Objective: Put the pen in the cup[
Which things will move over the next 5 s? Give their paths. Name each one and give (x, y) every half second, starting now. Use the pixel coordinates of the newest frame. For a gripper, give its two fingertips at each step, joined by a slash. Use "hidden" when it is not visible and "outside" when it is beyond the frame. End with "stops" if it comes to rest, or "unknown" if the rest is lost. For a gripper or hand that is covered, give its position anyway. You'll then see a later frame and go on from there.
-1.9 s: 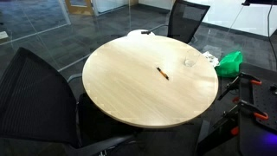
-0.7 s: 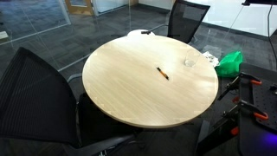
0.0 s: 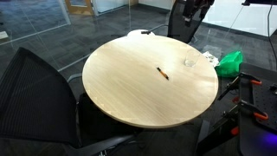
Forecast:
orange and black pen: (163, 73) (163, 73) (163, 73) (163, 73) (163, 73) (163, 73) (161, 74) (160, 74) (159, 75) (160, 71) (164, 59)
gripper: (200, 18)/(187, 26) (191, 32)/(179, 40) (189, 34)/(177, 42) (177, 52)/(165, 57) (170, 59)/(159, 64) (164, 64)/(153, 68) (163, 67)/(152, 71) (160, 70)/(154, 72) (157, 71)/(155, 71) (158, 72)/(157, 73) (164, 56)/(162, 57)

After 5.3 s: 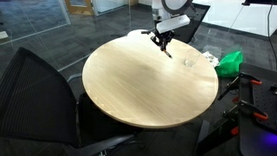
orange and black pen: (166, 52) (165, 50) (165, 49) (167, 46) (170, 42) (174, 39) (183, 34) (194, 29) (199, 32) (202, 35) (204, 40)
gripper: (164, 50)/(162, 50) (164, 49)/(163, 50) (166, 45)/(164, 45) (169, 39)/(167, 39) (177, 34)/(175, 34) (178, 35)/(177, 34) (190, 30)/(189, 29) (200, 25)/(198, 24) (200, 32)/(199, 31) (207, 31)/(205, 30) (209, 34)/(208, 33)

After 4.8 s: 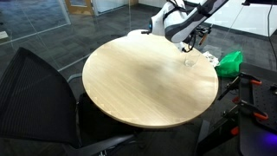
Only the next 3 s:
orange and black pen: (204, 37) (201, 42) (197, 47) (196, 54) (194, 55) stops
gripper: (210, 32)/(208, 31) (206, 38)/(205, 37) (202, 42)/(201, 41) (201, 46)/(197, 42) (199, 42)/(192, 35) (197, 28)/(191, 19) (198, 27)/(191, 17)

